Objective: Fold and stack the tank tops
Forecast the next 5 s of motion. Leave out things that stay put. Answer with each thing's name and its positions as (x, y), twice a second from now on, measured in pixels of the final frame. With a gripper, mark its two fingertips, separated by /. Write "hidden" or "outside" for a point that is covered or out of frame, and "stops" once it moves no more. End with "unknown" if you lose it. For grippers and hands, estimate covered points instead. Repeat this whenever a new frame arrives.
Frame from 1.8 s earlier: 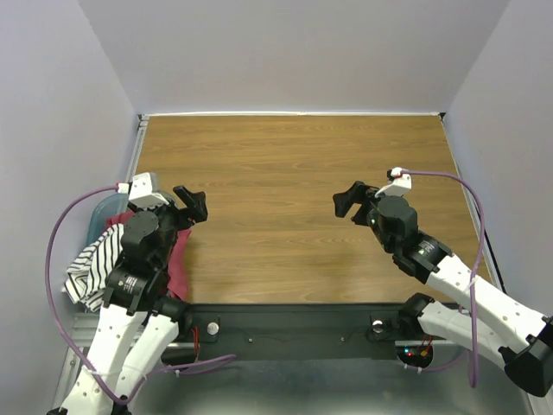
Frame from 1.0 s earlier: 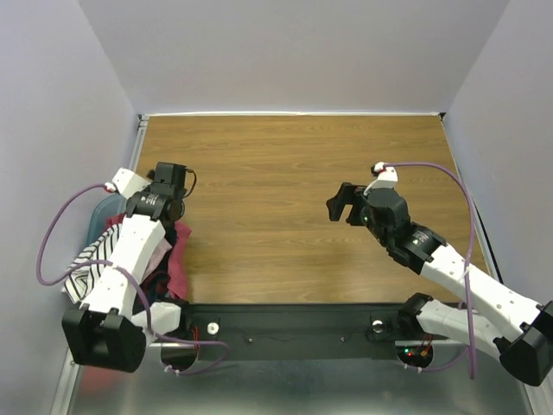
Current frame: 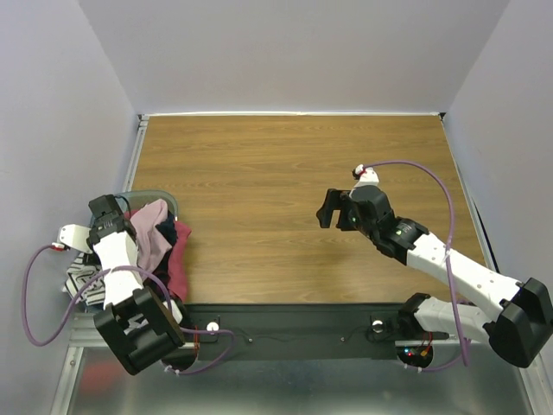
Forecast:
black and white striped tank top: (95, 271) (111, 207) (155, 158) (276, 175) (276, 201) (275, 227) (275, 227) (269, 195) (272, 151) (289, 162) (305, 162)
robot's left gripper: (114, 264)/(116, 249) (105, 228)/(105, 228) (158, 146)/(159, 145) (266, 186)/(275, 184) (247, 193)/(263, 187) (221, 232)/(233, 223) (230, 227)/(233, 225) (231, 178)/(231, 178) (222, 134)/(222, 134) (221, 103)/(221, 103) (249, 108)/(249, 108)
robot's right gripper: (318, 212)/(345, 212) (317, 211)/(344, 211) (318, 195)/(346, 196) (335, 178)/(364, 184) (320, 198)/(349, 201) (276, 190)/(300, 187) (270, 191)/(285, 189) (288, 154)/(288, 154) (314, 114)/(314, 114) (350, 81)/(350, 81) (340, 82)/(340, 82)

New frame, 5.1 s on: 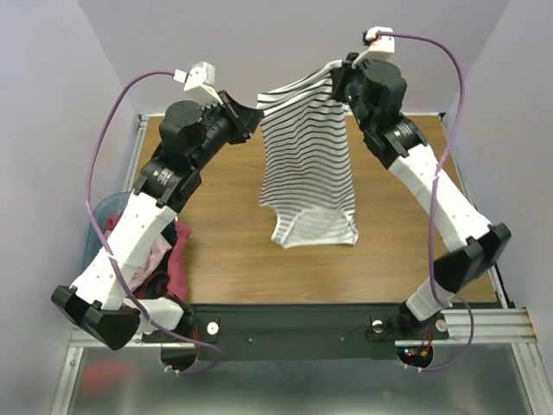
black and white striped tank top: (308, 161) (291, 169) (300, 193) (302, 202) (302, 203) (302, 203) (302, 203) (302, 203) (302, 200) (304, 196) (300, 164)
robot's left gripper: (257, 113)/(257, 113) (263, 189)/(263, 189) (301, 212)/(310, 210) (269, 190)/(279, 186) (269, 204)/(278, 201) (260, 213)/(269, 210) (256, 210)/(265, 206) (255, 214)/(264, 210) (259, 201)/(267, 198) (264, 196)/(264, 196) (234, 129)/(234, 129)
robot's right gripper: (337, 68)/(337, 68) (262, 122)/(262, 122) (288, 140)/(308, 139) (307, 183)/(326, 184) (329, 233)/(343, 236) (333, 238)/(346, 242) (333, 240)/(341, 243) (336, 241)/(336, 241) (341, 227)/(341, 227) (345, 216)/(345, 216) (364, 145)/(364, 145)

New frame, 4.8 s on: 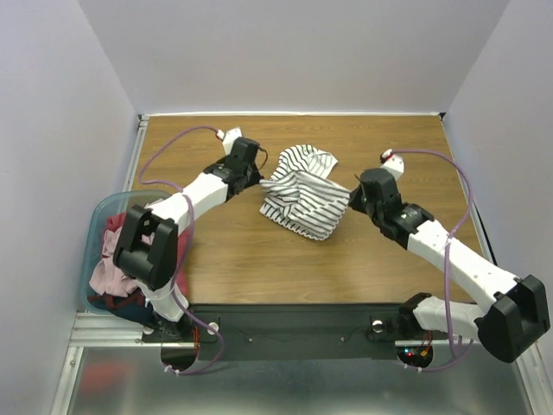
black and white striped tank top: (305, 194) (294, 130) (292, 127) (289, 108) (289, 86) (299, 130) (302, 175) (304, 202) (304, 202) (310, 196) (317, 190)
robot's left gripper: (254, 177)/(254, 177) (208, 76)/(208, 76) (171, 52)/(171, 52) (202, 14)/(202, 14) (193, 1)/(193, 1) (251, 210)/(252, 209) (240, 209)/(248, 203) (245, 181)/(248, 179) (247, 186)/(249, 185) (246, 191)/(248, 189) (255, 198)/(258, 197)
robot's right gripper: (353, 193)/(353, 193) (380, 87)/(380, 87) (417, 40)/(417, 40) (370, 17)/(370, 17) (385, 5)/(385, 5) (368, 193)/(380, 198) (367, 208)/(382, 218) (356, 213)/(369, 222) (345, 158)/(353, 163) (344, 151)/(347, 152) (359, 143)/(367, 148)

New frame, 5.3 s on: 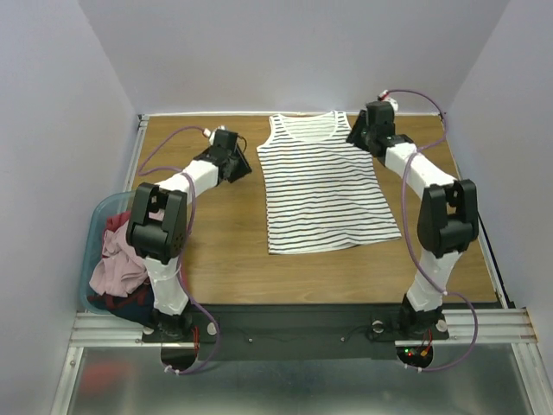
black and white striped tank top: (322, 186) (322, 186) (322, 186) (322, 186) (325, 188) (332, 192) (330, 195) (329, 196) (318, 198) (302, 201) (305, 201)
robot's left gripper: (243, 175)/(252, 171) (252, 158)/(263, 155) (253, 158)/(264, 155) (254, 157)/(264, 154) (252, 165)/(262, 161) (254, 174)/(263, 170) (251, 173)/(257, 170) (253, 169)/(256, 168) (243, 171)/(243, 171) (225, 168)/(225, 168) (230, 158)/(230, 158)
robot's right gripper: (346, 137)/(357, 142) (268, 218)/(277, 216) (263, 231)/(274, 228) (265, 246)/(274, 244) (284, 253)/(284, 253) (294, 262)/(294, 262) (293, 263)/(293, 263) (292, 264)/(292, 264) (285, 276)/(285, 276) (261, 279)/(261, 279) (261, 273)/(261, 273)

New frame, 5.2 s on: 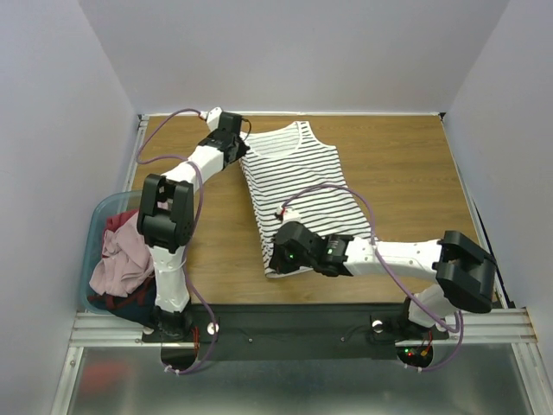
black and white striped tank top: (306, 201) (307, 201) (309, 201) (310, 201) (308, 202) (300, 205) (288, 212) stops
robot's left gripper: (239, 151)/(239, 151) (263, 156)/(263, 156) (274, 153)/(274, 153) (273, 156)/(280, 153) (270, 165)/(272, 163) (267, 167)/(269, 166) (262, 166)/(269, 163) (288, 162)/(296, 160) (320, 238)/(328, 239) (334, 262)/(342, 264) (342, 274)/(351, 277)
robot's right gripper: (270, 267)/(270, 267) (297, 262)/(297, 262) (308, 262)/(308, 262) (307, 256)/(322, 256) (307, 250)/(315, 249) (277, 265)/(283, 263) (263, 259)/(279, 256) (337, 173)/(348, 177) (332, 163)/(341, 167) (335, 169)/(339, 170) (337, 169)/(337, 170)

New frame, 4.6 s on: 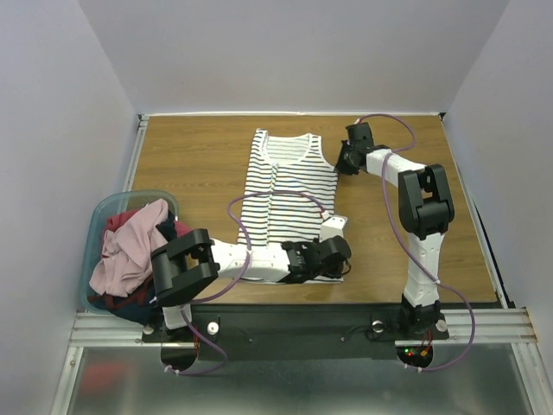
black and white striped tank top: (288, 212) (288, 212) (288, 212) (298, 214) (309, 215) (307, 213) (302, 211) (297, 210) (294, 210) stops
robot's left gripper: (335, 265)/(343, 267) (342, 275)/(351, 278) (339, 279)/(348, 283) (344, 280)/(344, 280) (348, 290)/(348, 290) (338, 286)/(338, 286) (318, 278)/(318, 278) (296, 280)/(296, 280) (289, 277)/(289, 277) (282, 279)/(285, 278) (275, 270)/(285, 268)
robot's right gripper: (336, 169)/(338, 170) (337, 169)/(337, 170) (337, 169)/(337, 169) (339, 170)/(339, 170) (364, 179)/(364, 179) (362, 174)/(363, 175) (339, 161)/(339, 162) (318, 165)/(319, 165) (311, 161)/(311, 162) (305, 164)/(311, 167) (307, 156)/(319, 161)

